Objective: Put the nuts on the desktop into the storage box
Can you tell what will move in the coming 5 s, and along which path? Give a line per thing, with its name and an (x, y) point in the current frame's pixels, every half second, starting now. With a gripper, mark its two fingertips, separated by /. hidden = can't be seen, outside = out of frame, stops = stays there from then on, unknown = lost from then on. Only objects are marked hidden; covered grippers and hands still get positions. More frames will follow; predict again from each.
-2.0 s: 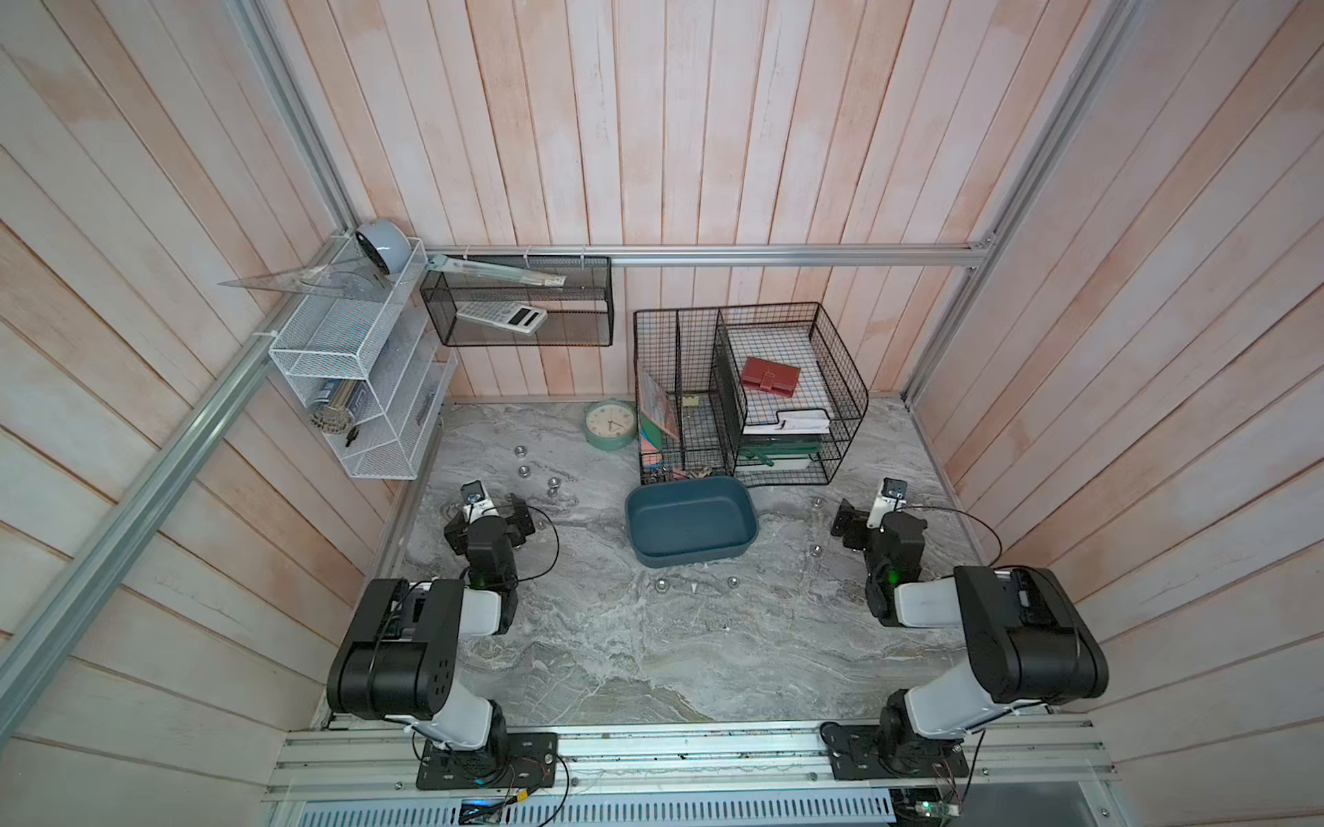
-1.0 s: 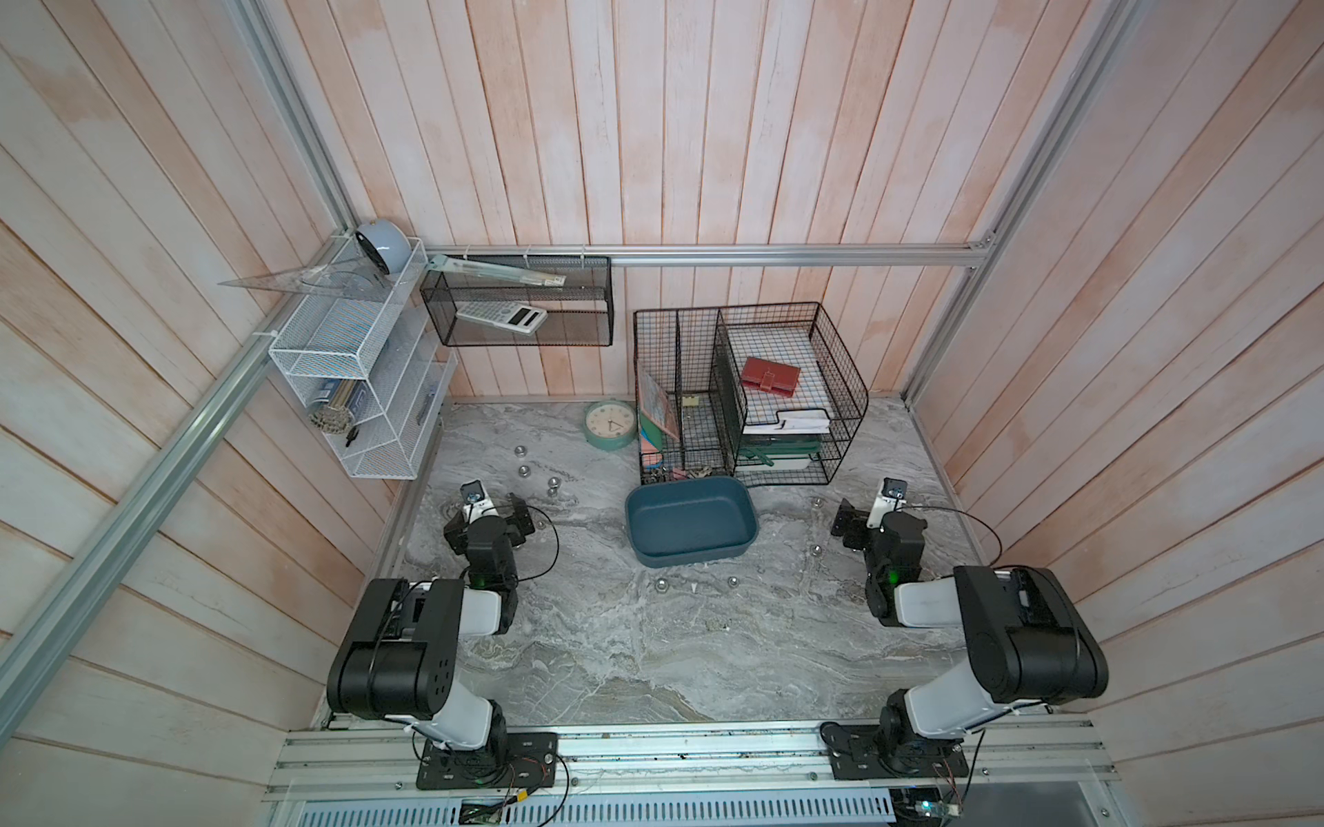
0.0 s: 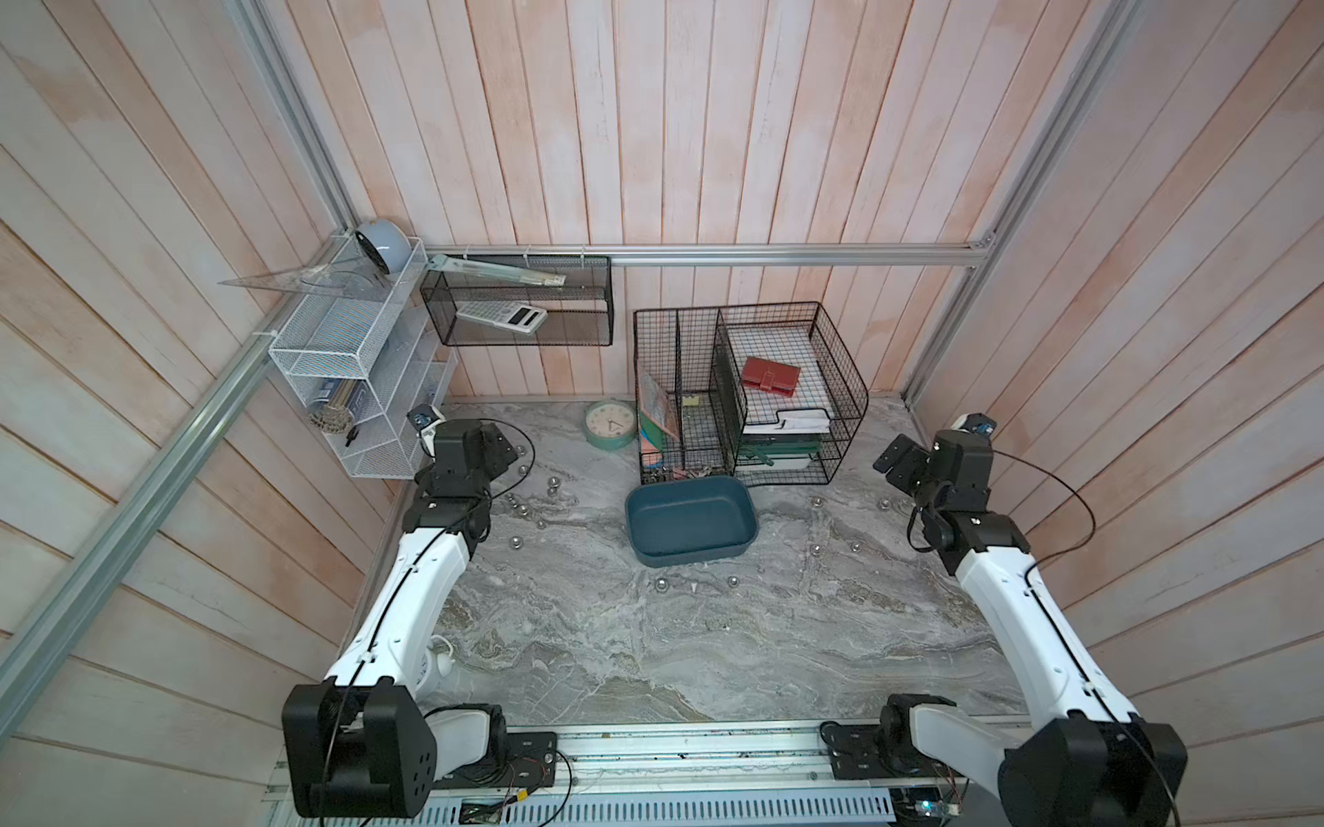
small silver nut: (815, 550) (815, 550) (815, 550) (815, 550) (815, 550) (815, 548) hidden hidden hidden hidden (718, 511)
robot's left gripper: (444, 467)/(492, 435) (488, 496)/(530, 463) (549, 513)/(591, 484) (559, 521)/(596, 486) (549, 524)/(585, 488) (539, 529)/(573, 490) (550, 522)/(584, 485) (569, 513)/(604, 481) stops
robot's right gripper: (892, 445)/(941, 476) (820, 522)/(871, 539) (808, 551)/(836, 557) (810, 555)/(833, 560) (808, 548)/(827, 553) (811, 552)/(824, 555) (782, 504)/(795, 506) (726, 503)/(739, 501) (715, 507)/(727, 504) (712, 515)/(725, 512) (703, 516)/(731, 508)

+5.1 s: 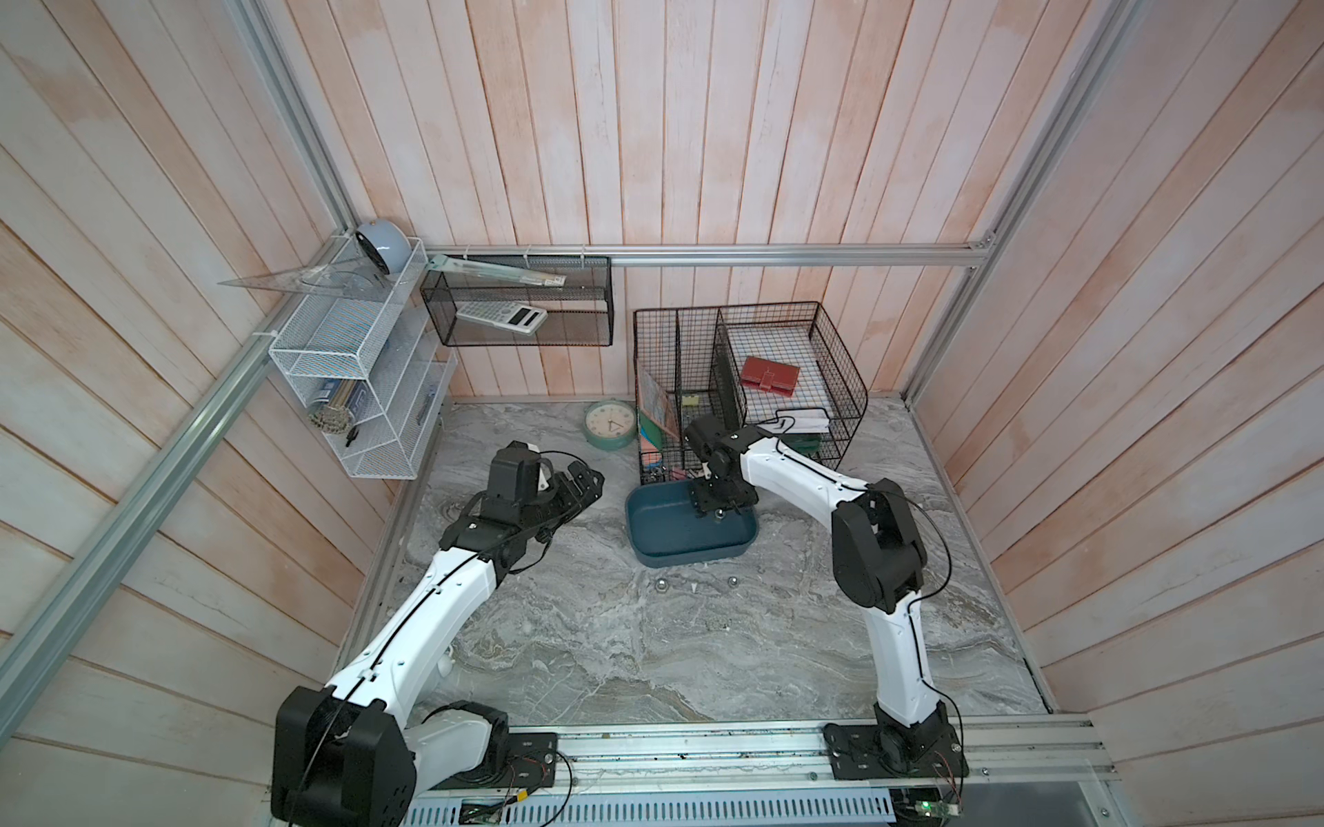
robot's left gripper: (566, 509)/(602, 478) (570, 506)/(611, 482) (601, 503)/(645, 484) (625, 488)/(671, 472) (626, 488)/(672, 474) (624, 491)/(671, 477) (622, 491)/(669, 477) (622, 491)/(669, 477) (613, 489)/(661, 474) (591, 493)/(640, 476) (563, 500)/(612, 478)
robot's right gripper: (700, 510)/(735, 502) (713, 494)/(763, 490) (756, 505)/(810, 508) (831, 526)/(884, 547) (844, 551)/(876, 564) (842, 547)/(864, 557) (846, 545)/(861, 553) (848, 546)/(859, 551) (838, 536)/(849, 541) (790, 498)/(801, 500) (745, 499)/(757, 499)

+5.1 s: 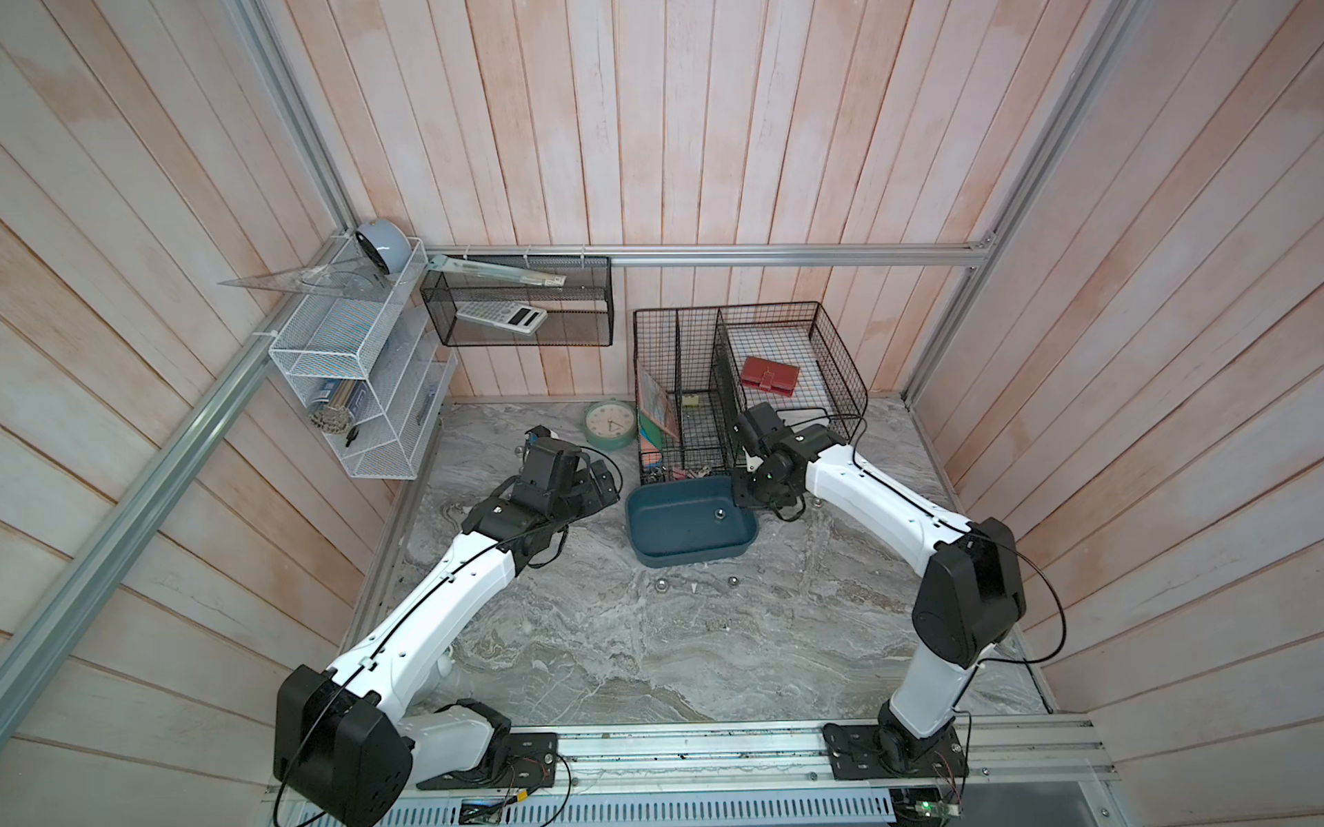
robot's left gripper: (562, 500)/(610, 478) (560, 504)/(609, 482) (560, 505)/(609, 483) (560, 505)/(609, 483) (562, 506)/(611, 484) (578, 498)/(626, 479) (609, 490)/(657, 475) (615, 488)/(662, 473) (622, 480)/(669, 466) stops
robot's right gripper: (741, 502)/(753, 502) (727, 521)/(738, 520) (723, 526)/(733, 524) (721, 528)/(731, 526) (711, 522)/(738, 518) (734, 489)/(781, 489) (797, 509)/(849, 520) (855, 509)/(903, 534) (881, 505)/(907, 523) (877, 496)/(899, 511) (871, 500)/(893, 515)

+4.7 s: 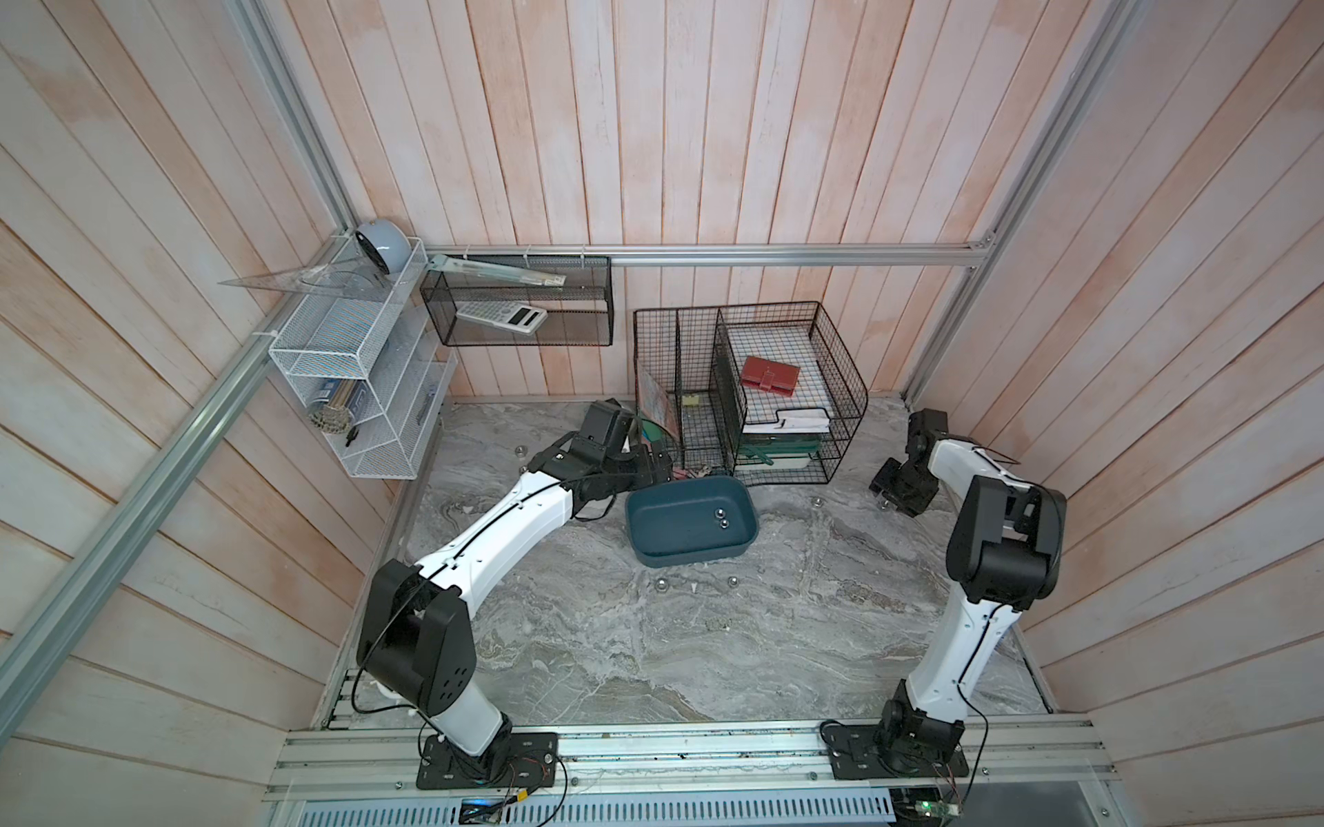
robot's left gripper: (624, 477)/(671, 464) (624, 478)/(671, 465) (624, 478)/(671, 464) (623, 476)/(670, 463) (621, 480)/(669, 467) (616, 485)/(664, 471) (600, 490)/(649, 475) (588, 491)/(636, 474) stops
robot's right gripper: (875, 495)/(897, 510) (874, 501)/(896, 516) (874, 498)/(891, 510) (876, 500)/(888, 508) (875, 512)/(887, 520) (850, 497)/(864, 504) (779, 492)/(793, 495) (709, 514)/(723, 514) (713, 519)/(727, 519) (699, 504)/(712, 503) (690, 506)/(717, 503)

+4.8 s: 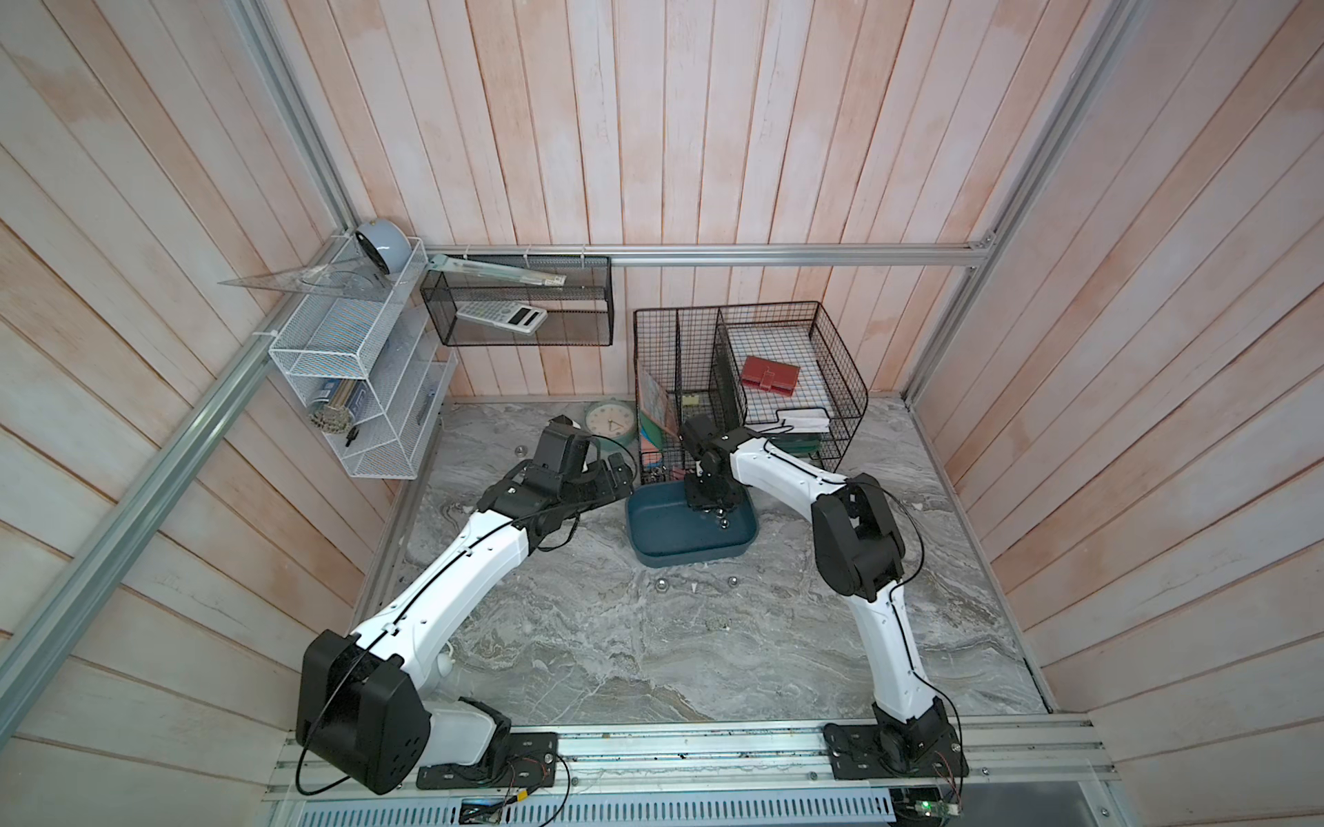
robot's right gripper: (696, 506)/(712, 505) (687, 505)/(721, 501) (699, 483)/(747, 479) (733, 485)/(785, 485) (798, 493)/(850, 507) (822, 502)/(851, 516) (809, 506)/(833, 518) (813, 501)/(833, 511) (816, 497)/(832, 505) (819, 503)/(829, 509) (798, 498)/(810, 503)

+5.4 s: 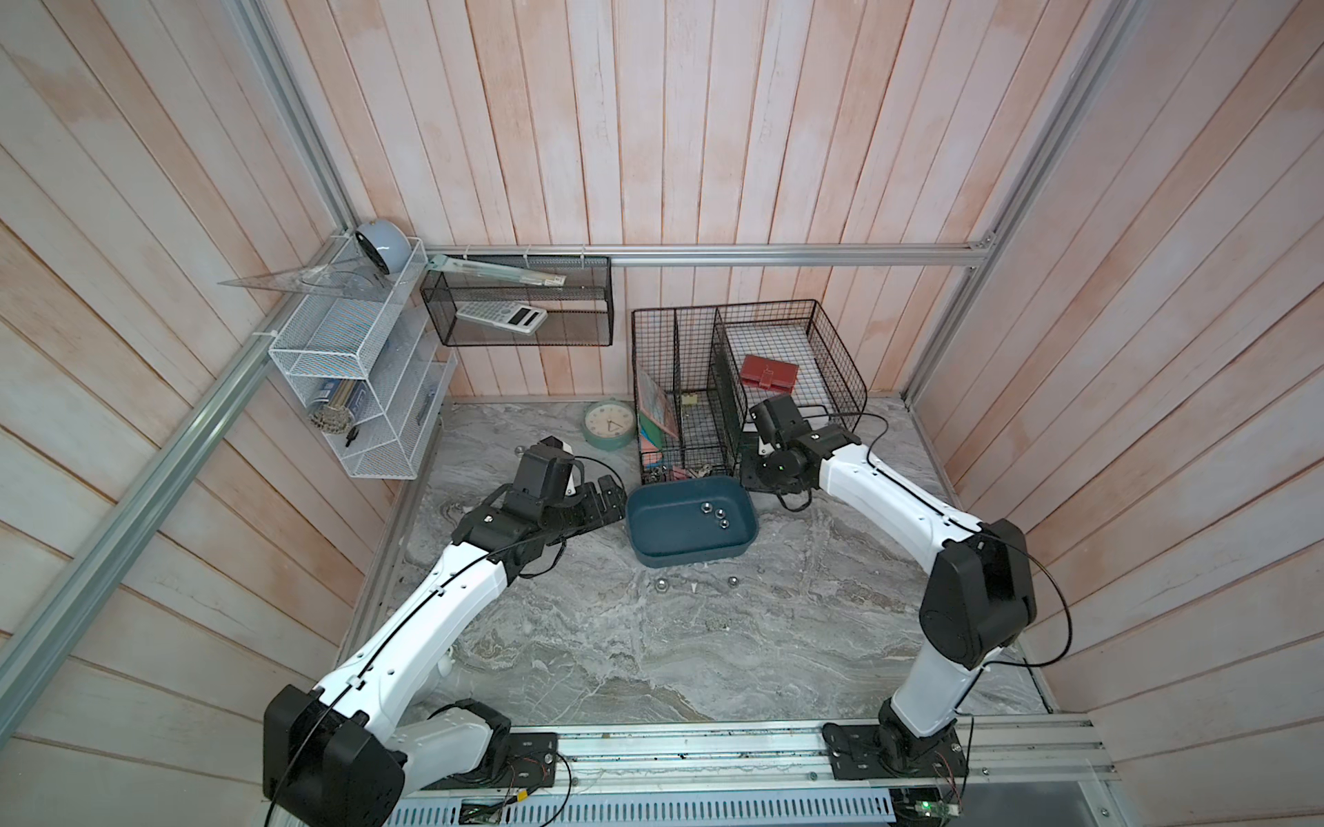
robot's left gripper: (577, 515)/(624, 496) (563, 525)/(612, 506) (555, 533)/(605, 513) (554, 532)/(604, 512) (569, 538)/(619, 522) (601, 548)/(647, 538) (619, 554)/(664, 546) stops
robot's right gripper: (746, 479)/(758, 481) (689, 492)/(701, 491) (678, 499)/(689, 498) (675, 504)/(695, 502) (680, 497)/(722, 493) (706, 523)/(757, 519) (717, 572)/(760, 568) (722, 583)/(747, 580) (721, 583)/(745, 582) (729, 583)/(740, 582) (739, 566)/(751, 565)

